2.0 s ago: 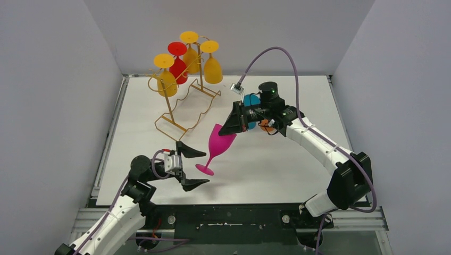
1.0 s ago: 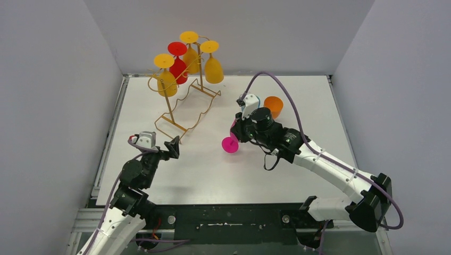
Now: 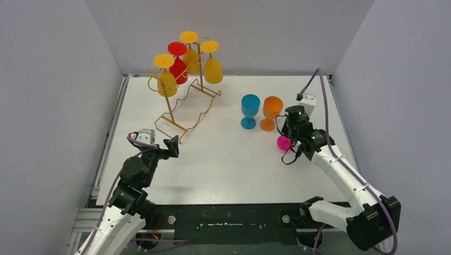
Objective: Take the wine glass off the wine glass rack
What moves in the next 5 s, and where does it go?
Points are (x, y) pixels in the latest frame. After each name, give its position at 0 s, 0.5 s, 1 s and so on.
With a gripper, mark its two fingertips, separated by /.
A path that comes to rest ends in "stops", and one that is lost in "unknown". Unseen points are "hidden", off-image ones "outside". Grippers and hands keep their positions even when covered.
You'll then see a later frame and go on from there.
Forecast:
magenta wine glass: (287, 131) (282, 130) (276, 129) stops
robot's right gripper: (288, 124)/(290, 125) (279, 123)/(280, 124) (270, 121)/(272, 121) (267, 119)/(269, 119) (267, 120)/(269, 119) (267, 121)/(269, 120) (264, 116)/(272, 116) (246, 102)/(258, 103) (224, 68)/(235, 73) (217, 55)/(225, 61) (216, 53)/(223, 60)

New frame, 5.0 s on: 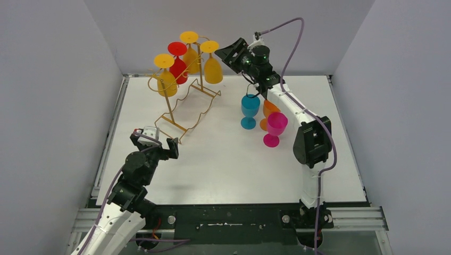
yellow wine glass: (212, 65) (208, 66) (204, 68) (207, 76) (197, 100) (193, 105) stops
robot's right gripper: (216, 53)/(223, 60) (213, 40)/(219, 46) (214, 41)/(220, 48) (214, 44)/(220, 51) (216, 56)/(223, 63) (206, 90)/(217, 90) (203, 112)/(216, 111) (205, 108)/(217, 110) (207, 105)/(217, 108) (207, 107)/(214, 109) (210, 108)/(214, 109)

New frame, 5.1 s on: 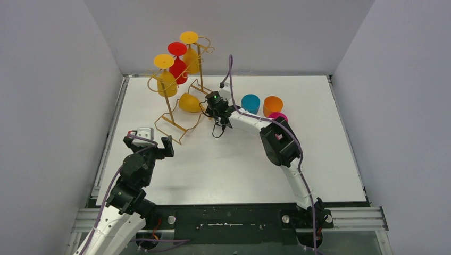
yellow wine glass: (194, 105) (193, 106) (193, 106) (192, 112) (194, 122) (205, 140) (212, 142) stops
robot's left gripper: (146, 135)/(170, 135) (146, 135)/(170, 135) (146, 135)/(170, 135) (145, 134)/(170, 135) (150, 132)/(174, 136) (174, 134)/(193, 146) (196, 144)/(202, 158) (203, 144)/(207, 155) (207, 144)/(211, 150) (210, 146)/(210, 147) (209, 145)/(209, 146)
robot's right gripper: (210, 109)/(214, 110) (210, 110)/(213, 111) (211, 110)/(213, 111) (214, 112)/(215, 113) (215, 123)/(216, 123) (223, 136)/(224, 136) (232, 131)/(233, 131) (230, 134)/(231, 134) (228, 136)/(230, 136) (228, 136)/(229, 136) (227, 133)/(233, 133)

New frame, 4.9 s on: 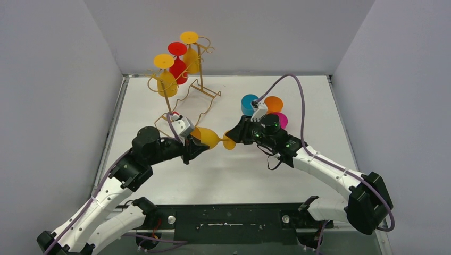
yellow wine glass: (211, 138) (213, 146) (216, 150) (217, 151) (217, 150) (215, 151) (216, 152) (224, 146) (240, 137) (249, 131) (251, 130)
robot's left gripper: (209, 145)/(209, 146) (209, 152)/(210, 153) (214, 158)/(214, 159) (214, 159)/(214, 160) (213, 160)/(213, 161) (213, 158)/(213, 160) (215, 153)/(217, 161) (208, 139)/(216, 158) (186, 135)/(203, 149) (162, 136)/(184, 141) (149, 139)/(172, 138)
robot's right gripper: (227, 134)/(232, 134) (230, 129)/(237, 128) (214, 132)/(222, 130) (211, 140)/(219, 137) (212, 142)/(217, 140) (216, 140)/(218, 139) (222, 141)/(224, 141) (234, 136)/(236, 136) (252, 130)/(254, 130) (262, 124)/(264, 124) (263, 123)/(265, 124)

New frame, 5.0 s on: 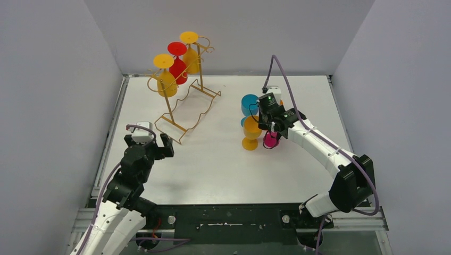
yellow wine glass: (166, 77) (166, 77) (166, 77) (166, 77) (166, 77) (166, 77) (166, 77) (166, 77) (168, 78) (178, 81) (189, 85)
red wine glass: (178, 65) (178, 65) (178, 65) (178, 65) (178, 65) (178, 65) (178, 65) (178, 65) (179, 65) (185, 67) (191, 70)
gold wire glass rack: (185, 94) (185, 94) (185, 94) (185, 94) (185, 94) (185, 94) (185, 94) (185, 94) (187, 94) (196, 93) (205, 93)
robot's left gripper: (148, 139)/(171, 138) (145, 139)/(168, 138) (145, 139)/(168, 138) (145, 141)/(165, 139) (125, 122)/(146, 114) (119, 112)/(141, 103) (131, 119)/(146, 109) (146, 112)/(157, 105) (158, 123)/(167, 115) (176, 130)/(185, 125) (191, 137)/(200, 134)
robot's right gripper: (263, 123)/(265, 123) (261, 121)/(263, 121) (258, 115)/(264, 115) (246, 114)/(256, 114) (239, 120)/(249, 121) (237, 123)/(246, 123) (239, 125)/(249, 125) (240, 126)/(250, 126) (240, 129)/(250, 129) (241, 131)/(251, 131) (242, 131)/(252, 132)

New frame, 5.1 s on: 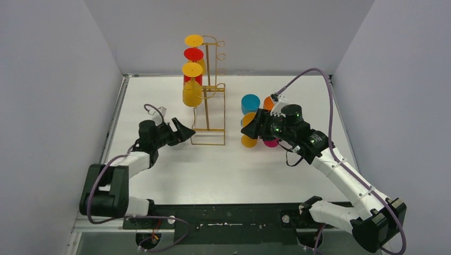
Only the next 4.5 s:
yellow wine glass: (192, 87) (193, 87) (193, 87) (193, 87) (192, 86) (189, 82) (185, 78) (182, 74) (173, 70) (163, 79)
robot's left gripper: (184, 135)/(194, 131) (148, 91)/(161, 88) (165, 68)/(176, 66) (176, 72)/(186, 69) (184, 73)/(192, 71) (186, 70)/(189, 69) (184, 66)/(184, 66) (178, 62)/(178, 62) (164, 61)/(164, 61) (159, 73)/(159, 72)
robot's right gripper: (242, 131)/(253, 131) (245, 127)/(256, 129) (251, 125)/(263, 127) (252, 125)/(264, 127) (252, 125)/(264, 128) (252, 124)/(265, 128) (252, 124)/(265, 128) (253, 125)/(266, 128) (252, 125)/(266, 128) (249, 125)/(261, 126)

